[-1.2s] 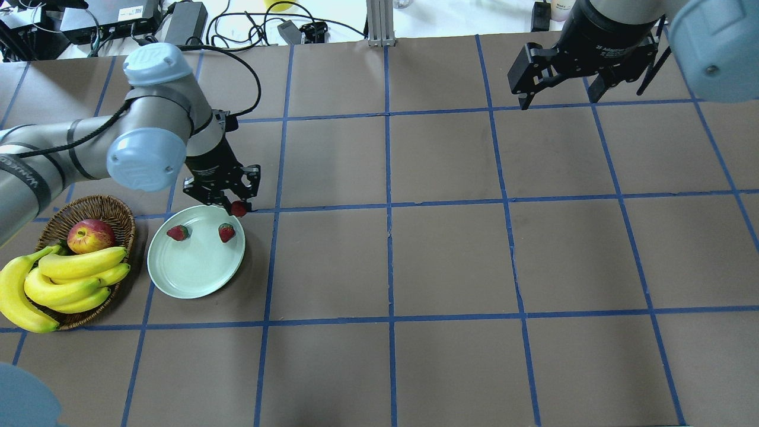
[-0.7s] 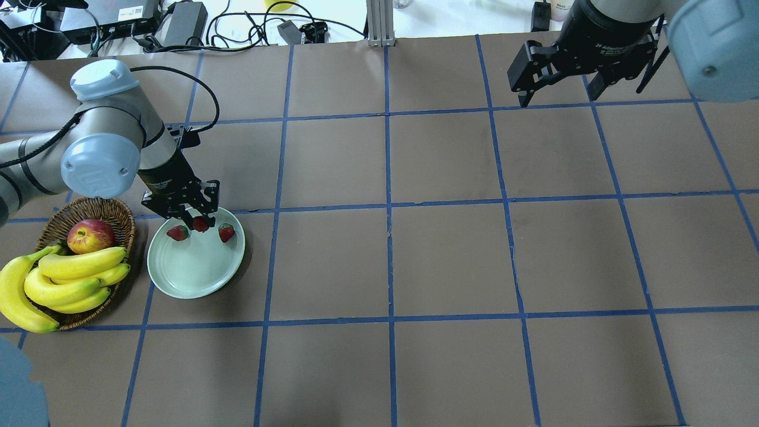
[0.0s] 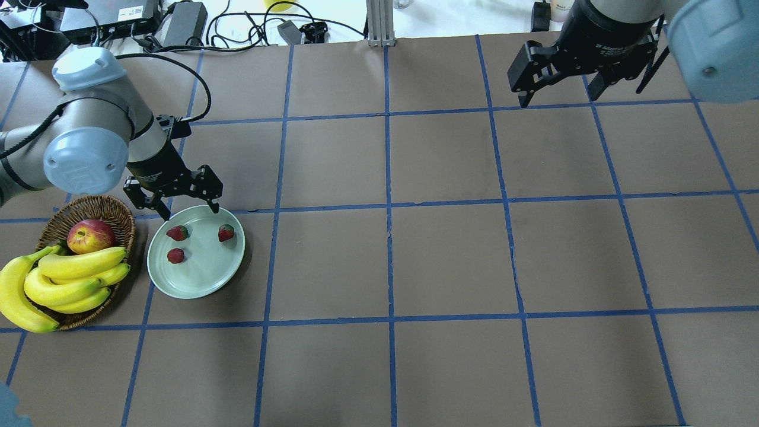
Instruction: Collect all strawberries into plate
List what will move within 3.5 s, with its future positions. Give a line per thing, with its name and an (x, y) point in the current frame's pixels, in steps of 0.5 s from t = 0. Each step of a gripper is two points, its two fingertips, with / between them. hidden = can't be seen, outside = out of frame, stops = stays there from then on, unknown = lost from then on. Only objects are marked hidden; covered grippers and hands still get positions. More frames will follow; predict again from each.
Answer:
red strawberry: (176, 255) (180, 262) (185, 268) stops
robot's left gripper: (170, 217)/(215, 210) (146, 172)/(198, 165) (151, 146)/(210, 140) (156, 144)/(217, 143) (167, 149)/(228, 148) (168, 153)/(229, 153) stops

